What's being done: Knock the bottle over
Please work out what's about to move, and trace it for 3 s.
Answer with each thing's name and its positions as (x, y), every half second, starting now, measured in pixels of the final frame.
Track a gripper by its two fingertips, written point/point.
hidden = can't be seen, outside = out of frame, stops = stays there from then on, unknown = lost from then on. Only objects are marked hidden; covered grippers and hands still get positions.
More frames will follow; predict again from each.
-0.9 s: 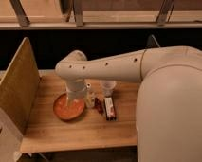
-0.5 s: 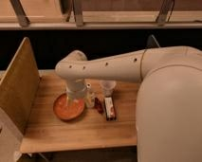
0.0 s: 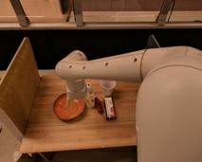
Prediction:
small clear bottle with white cap: (90, 97) (90, 97) (90, 97) (90, 97) (90, 97) (89, 97) (91, 90)
robot's right gripper: (70, 107)/(90, 104) (70, 107)/(90, 104) (76, 106)/(85, 105) (81, 107)/(83, 107) (88, 107)/(89, 107) (89, 97)/(90, 97) (85, 89)/(86, 89)

